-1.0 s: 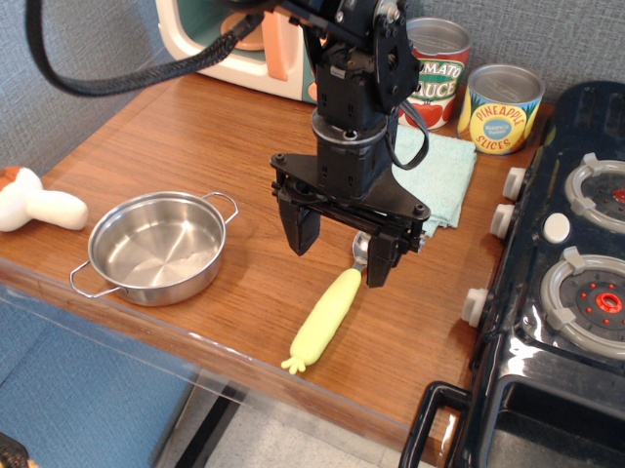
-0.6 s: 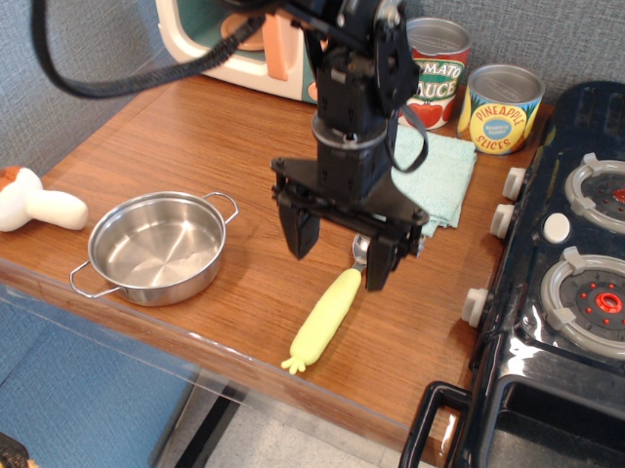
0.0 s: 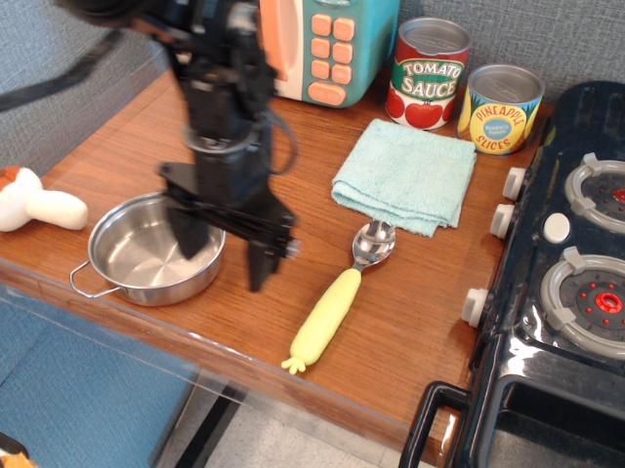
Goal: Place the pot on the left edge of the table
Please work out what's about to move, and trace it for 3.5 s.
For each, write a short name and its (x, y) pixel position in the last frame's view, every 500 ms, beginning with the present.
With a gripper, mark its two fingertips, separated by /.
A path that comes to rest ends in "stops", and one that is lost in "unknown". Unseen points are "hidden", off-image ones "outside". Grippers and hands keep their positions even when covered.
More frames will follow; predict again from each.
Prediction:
steel pot: (157, 248) (158, 248) (163, 249) (155, 220) (140, 171) (130, 132) (141, 131) (152, 129)
black robot gripper: (189, 258)/(256, 291) (162, 277)/(220, 302) (189, 290)/(220, 305) (189, 254)/(207, 264) (174, 196)/(189, 204) (163, 145)/(179, 153) (167, 125)/(202, 136) (171, 105)/(224, 120)

